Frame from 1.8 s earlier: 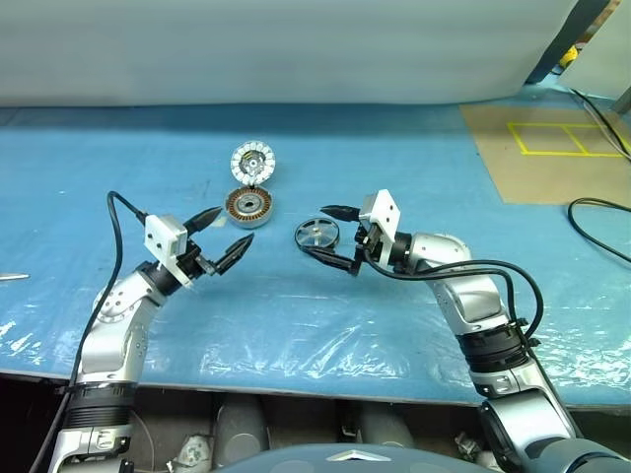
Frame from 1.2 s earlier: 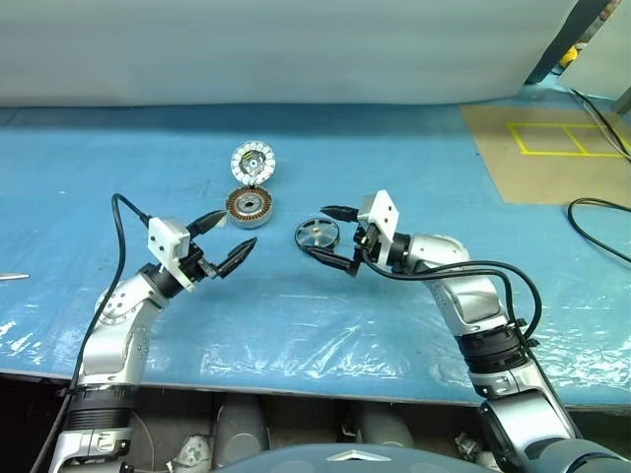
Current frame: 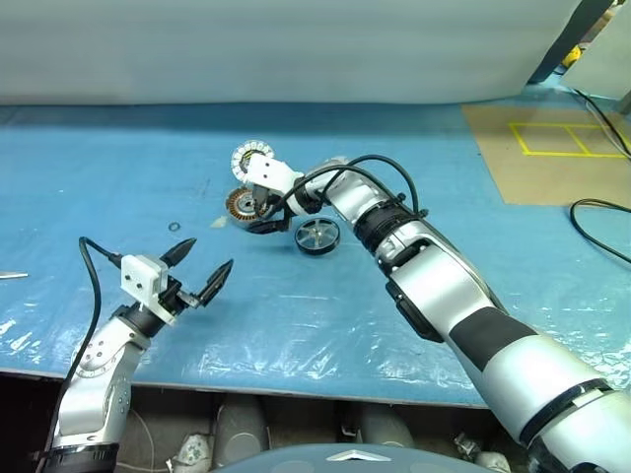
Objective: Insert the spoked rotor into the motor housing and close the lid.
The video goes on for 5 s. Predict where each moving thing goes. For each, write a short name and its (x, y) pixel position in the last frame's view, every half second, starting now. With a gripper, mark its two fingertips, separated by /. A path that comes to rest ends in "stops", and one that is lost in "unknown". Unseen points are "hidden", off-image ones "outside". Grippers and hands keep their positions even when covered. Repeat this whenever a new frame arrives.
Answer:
round ribbed motor lid: (252, 163) (252, 163) (252, 169) (251, 186) (248, 201) (248, 206) (249, 205) (246, 186) (245, 173) stops
left gripper: (196, 238)/(233, 259) (193, 241)/(231, 260) (193, 239)/(231, 258) (195, 235)/(233, 254) (196, 231)/(235, 250) (198, 231)/(237, 249) (203, 232)/(241, 251) (210, 233)/(246, 252) (215, 235)/(250, 254) (216, 241)/(251, 259) (216, 253)/(252, 268)
right gripper: (256, 196)/(246, 230) (254, 200)/(244, 234) (254, 203)/(243, 238) (252, 204)/(240, 243) (246, 202)/(234, 242) (251, 207)/(242, 237) (254, 209)/(244, 236) (243, 185)/(238, 201) (239, 167)/(240, 177) (241, 165)/(245, 173) (242, 163)/(246, 173)

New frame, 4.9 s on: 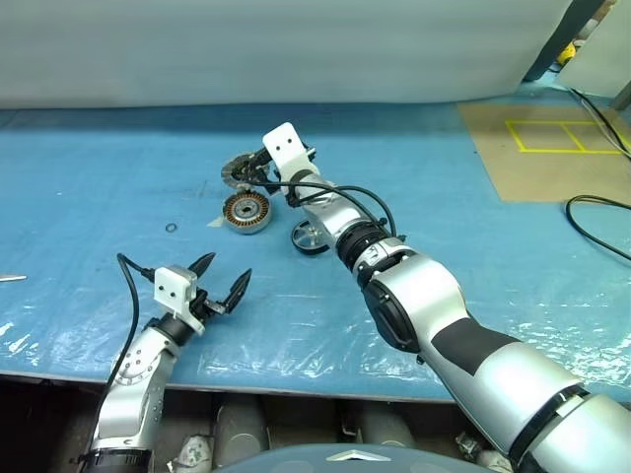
round ribbed motor lid: (244, 170) (244, 174) (244, 177) hidden hidden (242, 177) (247, 187) (249, 196) (245, 193) (241, 167) (240, 165)
right gripper: (242, 166)/(246, 174) (242, 150)/(246, 166) (242, 135)/(247, 157) (213, 161)/(215, 198) (204, 199)/(199, 246) (242, 209)/(235, 250) (248, 205)/(240, 241) (251, 204)/(243, 238) (252, 188)/(242, 219) (252, 140)/(231, 156) (242, 169)/(219, 194)

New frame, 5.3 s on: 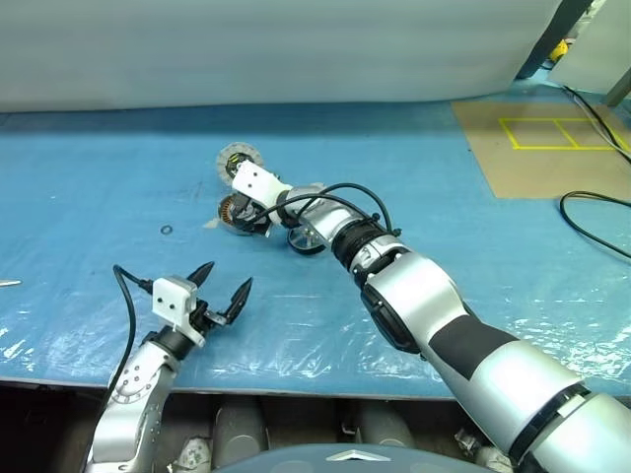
motor housing with copper coils: (243, 212) (243, 212) (241, 213) (246, 210) (237, 220) (229, 233) (230, 228) stops
round ribbed motor lid: (240, 165) (240, 165) (238, 165) (257, 163) (242, 171) (232, 187) (233, 185) stops
right gripper: (249, 193)/(235, 223) (254, 199)/(241, 231) (250, 200)/(243, 232) (254, 199)/(247, 233) (248, 209)/(241, 242) (242, 221)/(233, 258) (243, 216)/(235, 247) stops

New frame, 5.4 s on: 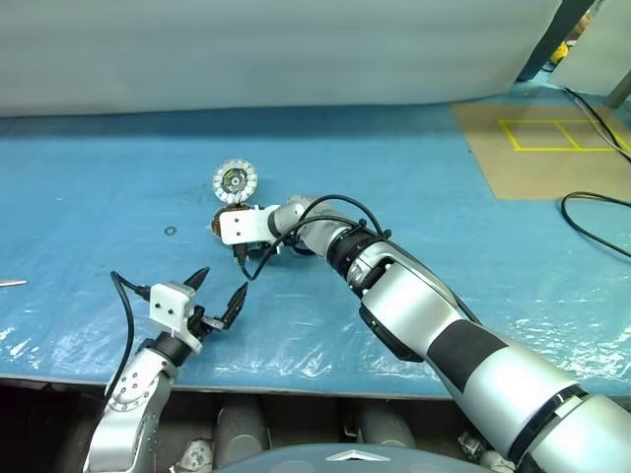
motor housing with copper coils: (235, 225) (240, 225) (233, 254) (233, 265) (234, 268) (236, 267) (238, 266) stops
round ribbed motor lid: (235, 181) (242, 179) (225, 203) (219, 214) (217, 218) (220, 218) (222, 218) stops
small dark washer: (171, 231) (177, 231) (169, 236) (167, 236) (165, 234) hidden hidden hidden (173, 229) (170, 227) (187, 233)
left gripper: (210, 267)/(247, 282) (206, 267)/(246, 281) (203, 260)/(242, 278) (201, 256)/(239, 275) (190, 238)/(228, 253) (163, 216)/(207, 221) (144, 208)/(188, 205) (150, 217)/(186, 215) (163, 226)/(182, 224) (164, 224)/(176, 224) (182, 228)/(189, 231)
right gripper: (245, 212)/(239, 247) (247, 212)/(241, 247) (238, 239)/(245, 274) (230, 250)/(249, 294) (191, 217)/(207, 263) (232, 173)/(226, 207) (288, 164)/(270, 190) (300, 166)/(282, 192) (309, 169)/(290, 194) (309, 174)/(291, 200) (305, 186)/(291, 216)

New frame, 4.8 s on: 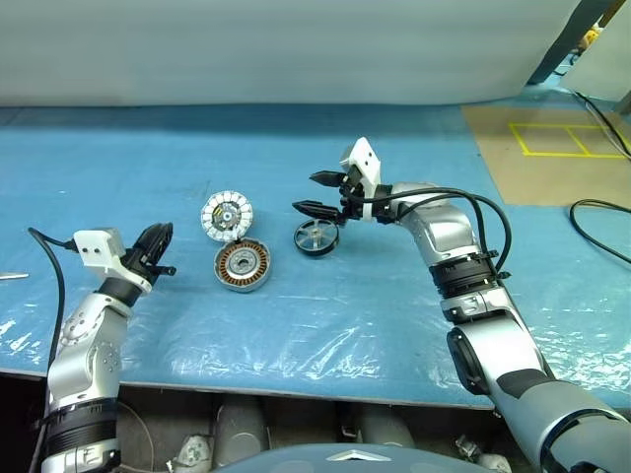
small dark washer: (169, 227) (205, 242) (236, 257) (243, 260) (244, 261) (246, 261) (246, 261) (244, 261) (244, 261) stops
left gripper: (165, 224)/(172, 224) (200, 236)/(207, 240) (229, 248)/(237, 256) (238, 250)/(246, 259) (239, 251)/(247, 259) (241, 253)/(249, 260) (241, 253)/(249, 260) (239, 252)/(247, 259) (239, 251)/(246, 259) (234, 247)/(240, 253) (230, 242)/(234, 247)
right gripper: (309, 177)/(292, 204) (296, 202)/(284, 236) (282, 230)/(273, 268) (280, 236)/(271, 275) (281, 236)/(272, 276) (282, 238)/(273, 277) (282, 239)/(273, 277) (283, 240)/(274, 278) (283, 240)/(274, 278) (285, 242)/(275, 279) (287, 244)/(277, 281)

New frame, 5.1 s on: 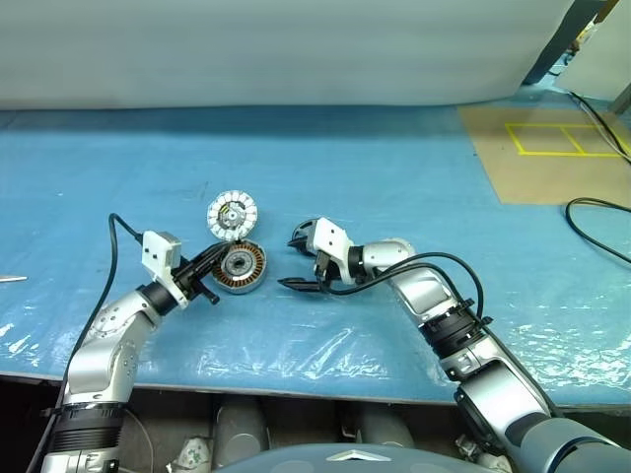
left gripper: (229, 241)/(233, 245) (236, 246)/(239, 252) (237, 248)/(240, 256) (238, 251)/(242, 260) (234, 256)/(238, 263) (229, 260)/(233, 265) (227, 267)/(230, 270) (231, 268)/(234, 271) (235, 266)/(238, 269) stops
right gripper: (287, 244)/(277, 281) (287, 244)/(277, 281) (287, 244)/(277, 281) (287, 244)/(277, 281) (294, 230)/(284, 265) (302, 211)/(292, 245) (310, 193)/(299, 228) (304, 201)/(296, 230) (314, 212)/(306, 237) (313, 228)/(307, 246) (312, 243)/(307, 255)

